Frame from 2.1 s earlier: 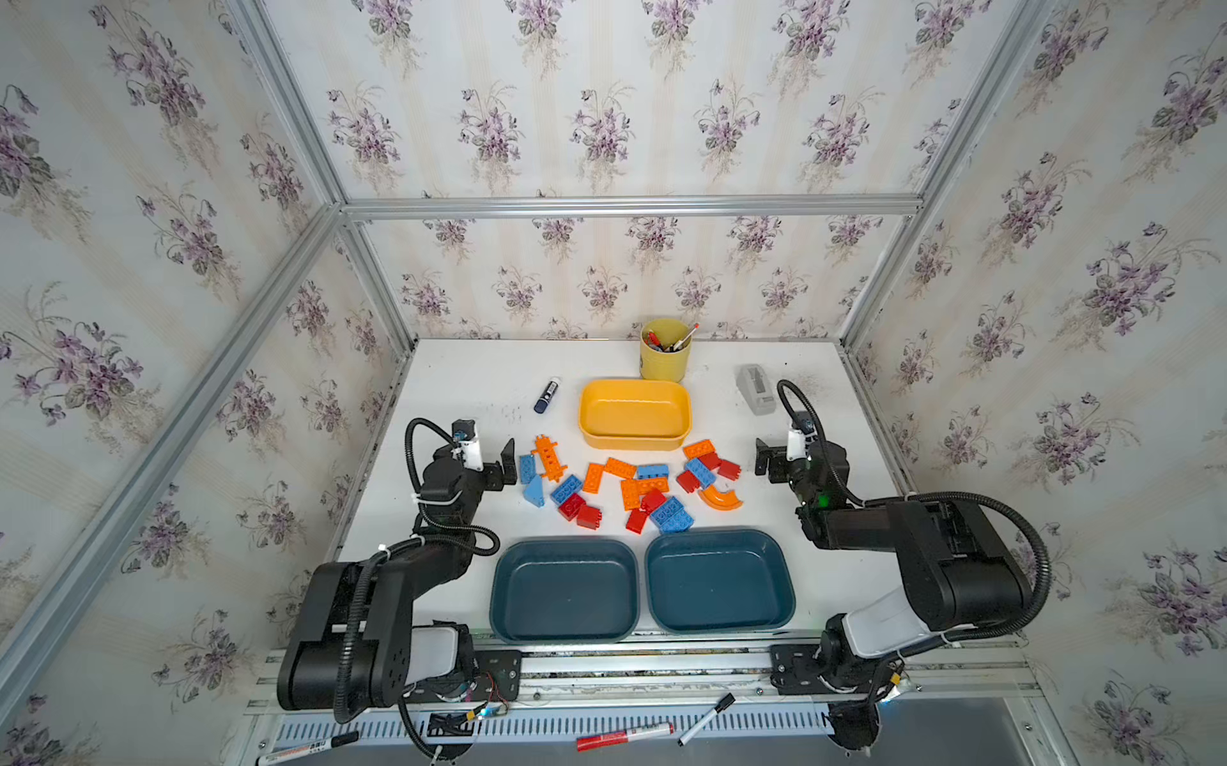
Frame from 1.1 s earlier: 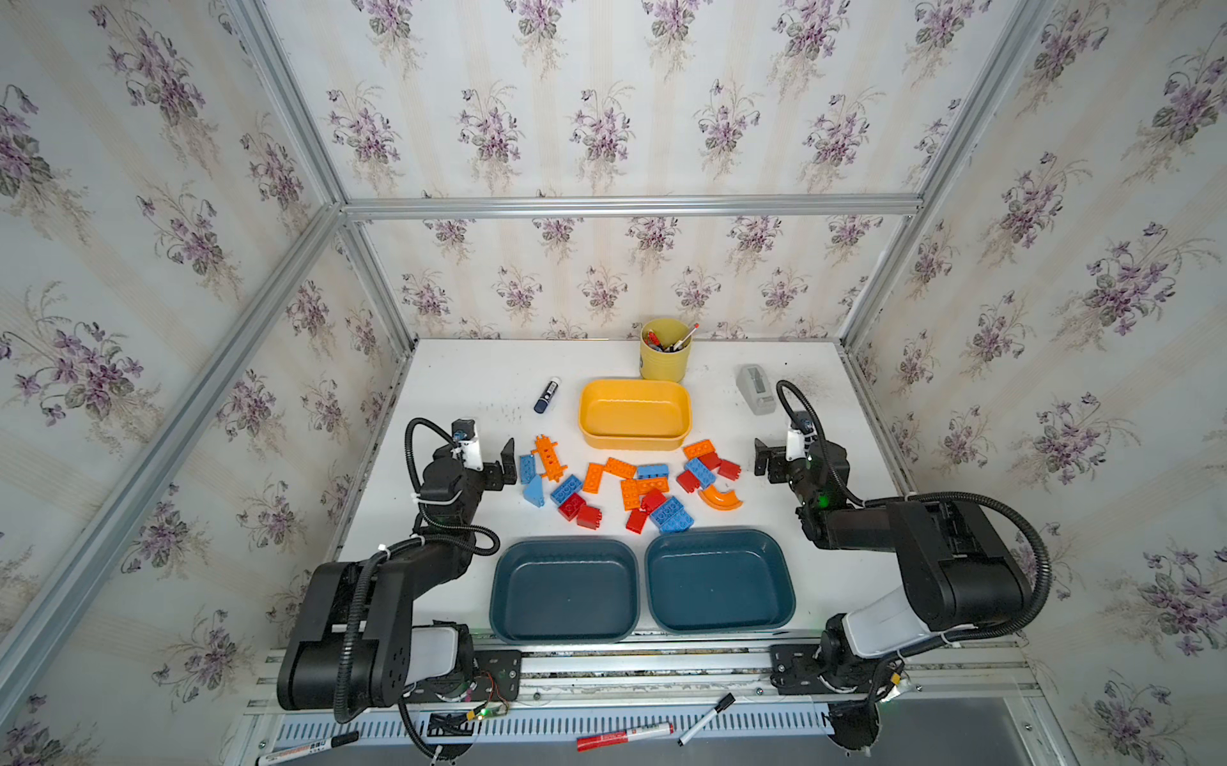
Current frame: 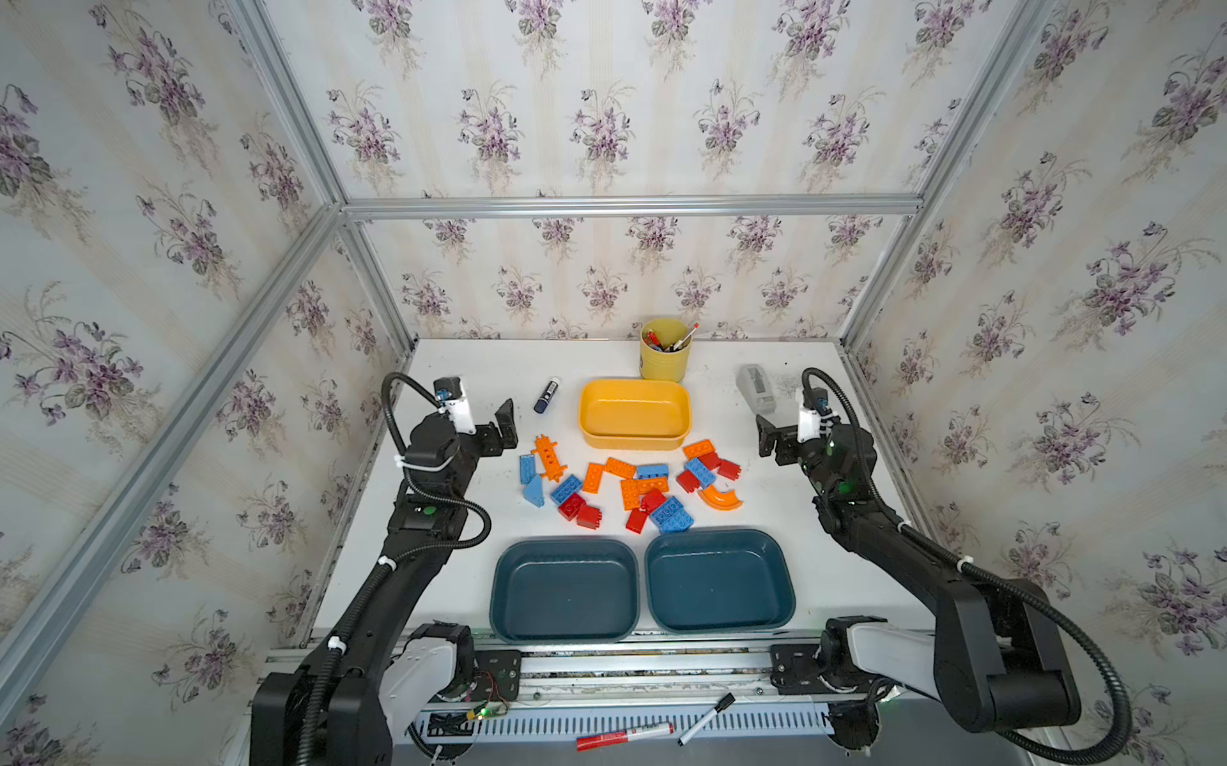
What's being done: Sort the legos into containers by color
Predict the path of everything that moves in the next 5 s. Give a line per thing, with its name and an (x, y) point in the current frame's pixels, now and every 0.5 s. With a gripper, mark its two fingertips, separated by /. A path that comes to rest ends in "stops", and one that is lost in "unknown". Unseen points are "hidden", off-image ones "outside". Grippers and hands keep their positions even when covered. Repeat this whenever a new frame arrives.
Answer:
robot's left gripper: (460, 405)/(510, 402) (496, 445)/(544, 437) (508, 459)/(548, 456) (513, 467)/(541, 464) (521, 468)/(539, 466) (515, 472)/(536, 470) stops
robot's right gripper: (756, 417)/(802, 409) (735, 420)/(772, 409) (686, 455)/(714, 433) (673, 469)/(701, 445) stops

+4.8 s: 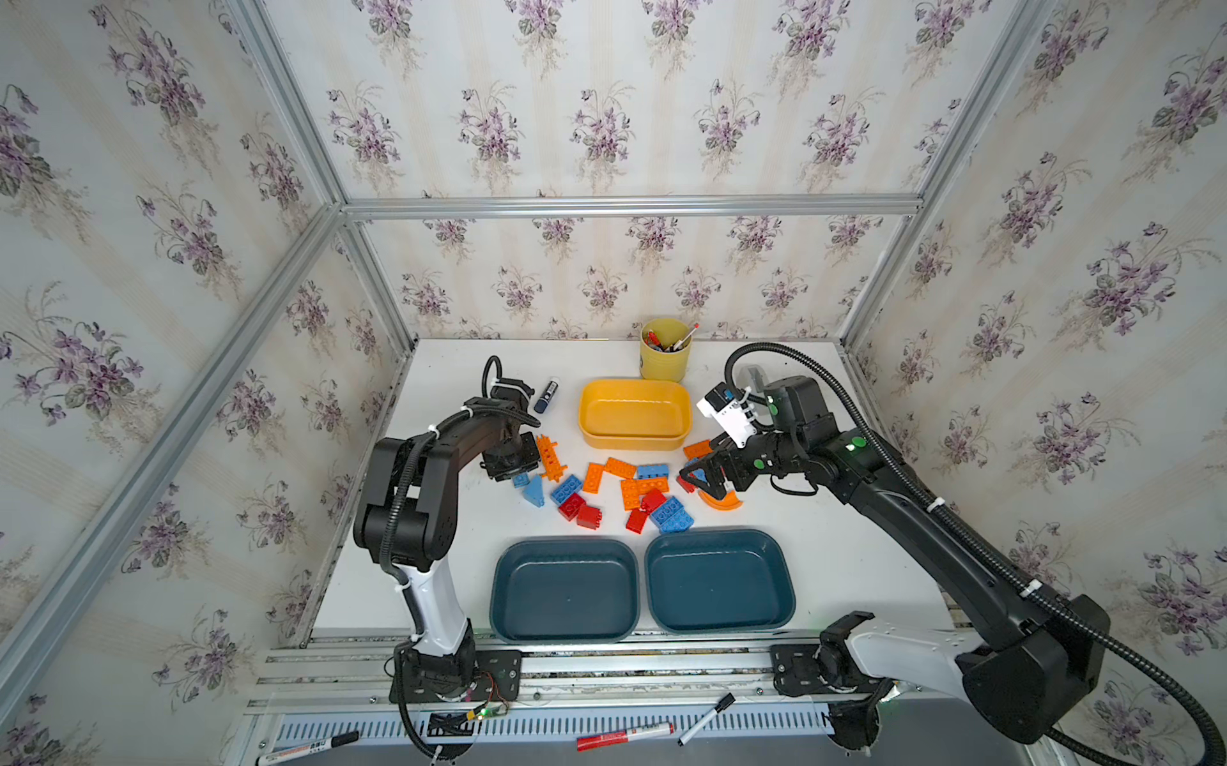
robot's left gripper: (510, 476)/(528, 469) (512, 473)/(526, 469) (515, 459)/(528, 455) (510, 467)/(542, 460) (509, 474)/(543, 463) (522, 474)/(554, 464) (522, 469)/(554, 456) (520, 472)/(550, 454) (526, 468)/(541, 459) (531, 464)/(544, 458) (540, 472)/(555, 468)

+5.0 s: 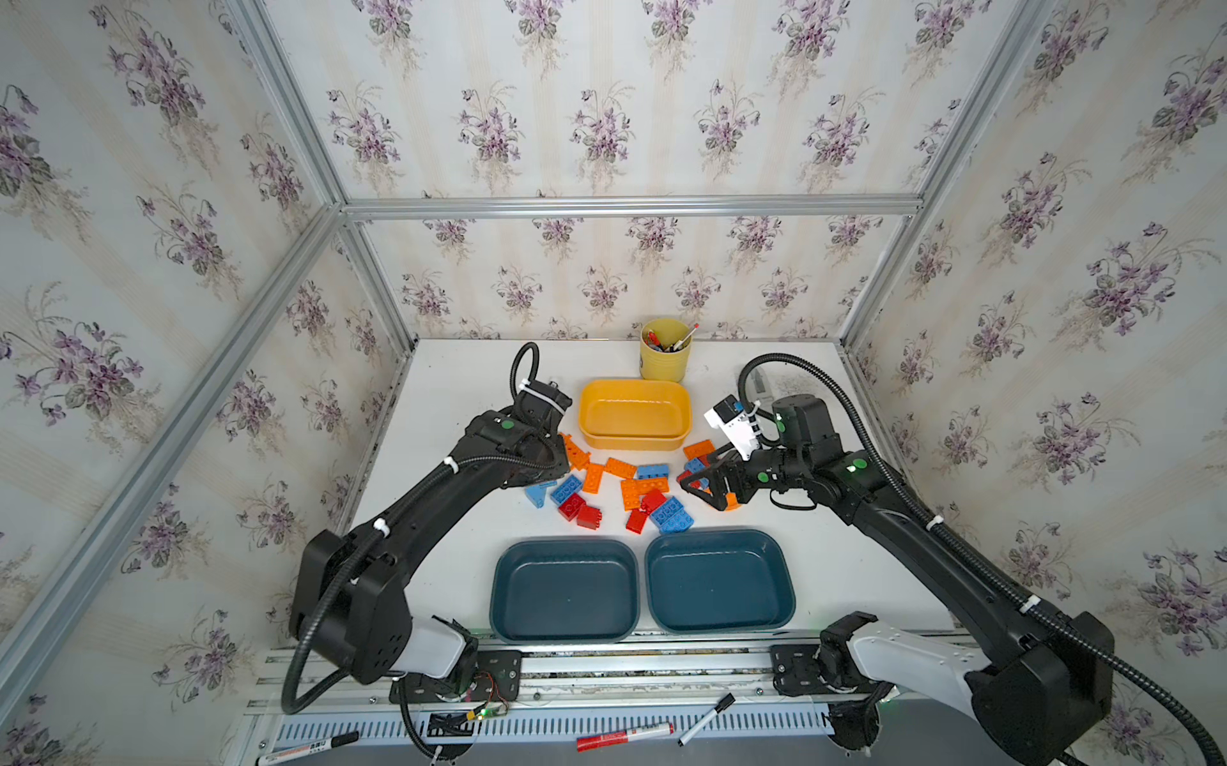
robot's left gripper: (539, 472)/(555, 468) (534, 575)/(551, 572) (522, 569)/(559, 561) (514, 509)/(549, 504) (521, 479)/(556, 484) (524, 483)/(550, 501) (528, 489)/(546, 500) stops

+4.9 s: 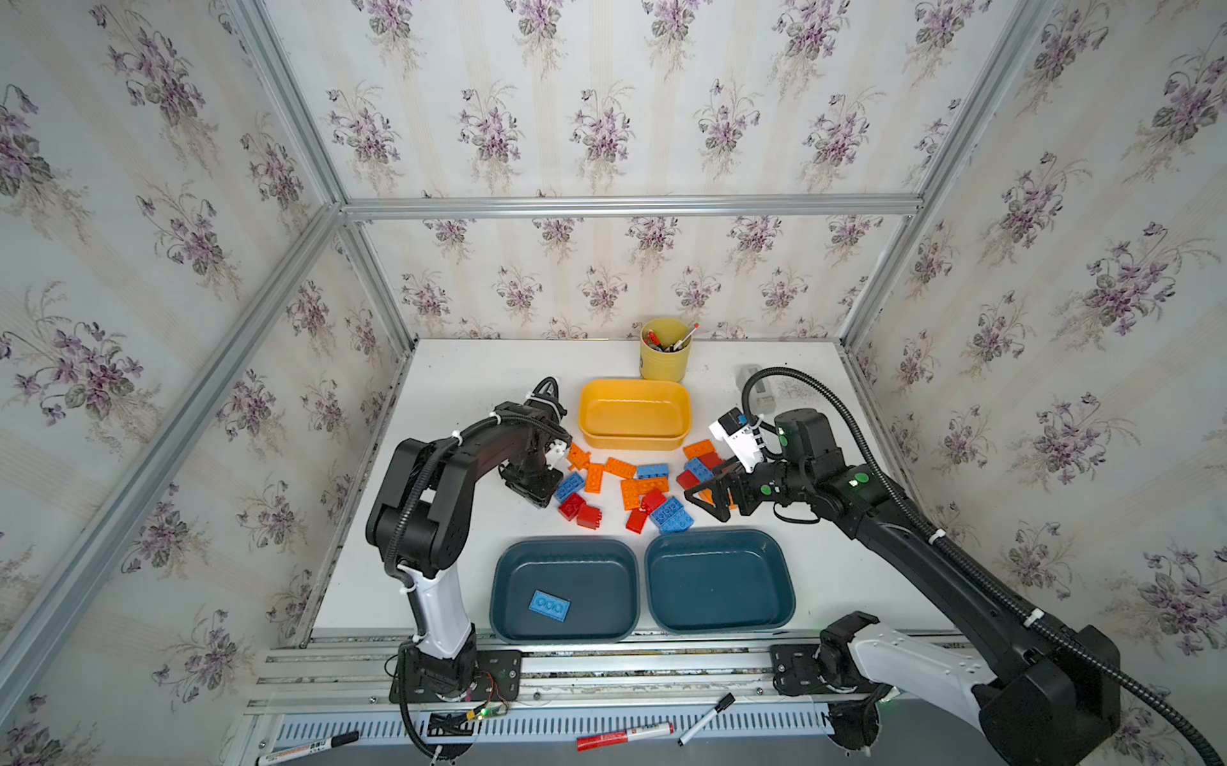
long blue studded brick: (569, 486) (569, 486) hidden hidden (567, 486) (567, 486) (567, 486) (561, 486) (563, 478) hidden (539, 576)
robot's left gripper: (529, 496)/(545, 505) (538, 484)/(556, 493) (555, 570)/(576, 578) (562, 558)/(597, 570) (553, 478)/(585, 492) (554, 481)/(582, 496) (557, 475)/(583, 487) (548, 486)/(566, 494) (558, 479)/(571, 484) (562, 489)/(576, 494) (532, 570)/(549, 572)

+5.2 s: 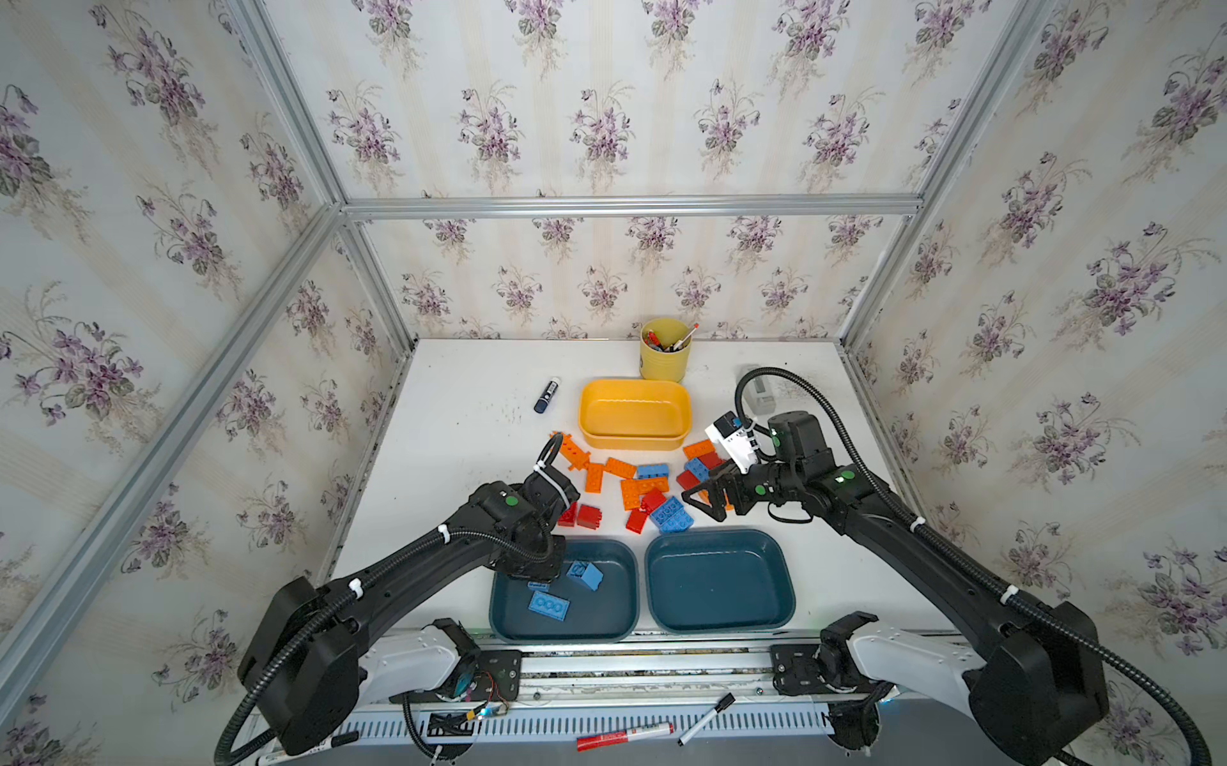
red rectangular brick: (567, 513) (567, 513) (567, 513) (567, 513) (566, 513) (573, 481) (589, 448) (602, 421) hidden (610, 412) (610, 412)
robot's left gripper: (534, 573)/(551, 575) (536, 539)/(570, 542) (548, 498)/(577, 502) (551, 507)/(577, 510) (557, 513)/(576, 516) (569, 479)/(583, 481) (592, 411)/(606, 412) (588, 404)/(616, 405) (583, 453)/(615, 457) (577, 516)/(609, 520) (584, 521)/(605, 524)

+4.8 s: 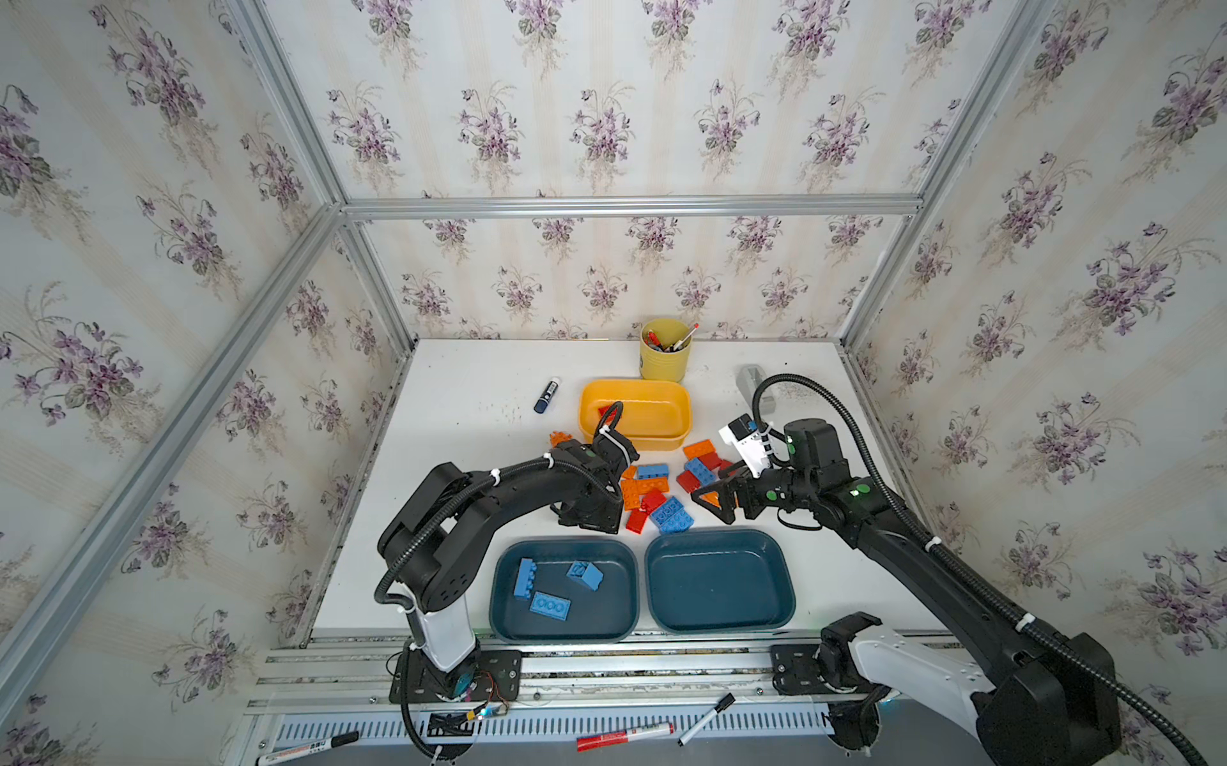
long orange notched piece: (569, 450) hidden (569, 450) (569, 450) (569, 450) (569, 450) (569, 450) (568, 452) (565, 454) (560, 449) (585, 479)
robot's left gripper: (579, 522)/(610, 527) (587, 506)/(607, 509) (594, 423)/(614, 425) (606, 398)/(624, 400) (619, 406)/(647, 408) (573, 424)/(606, 424) (549, 450)/(576, 438) (555, 454)/(579, 440) (557, 458)/(576, 446) (555, 459)/(566, 453) (569, 461)/(584, 457)

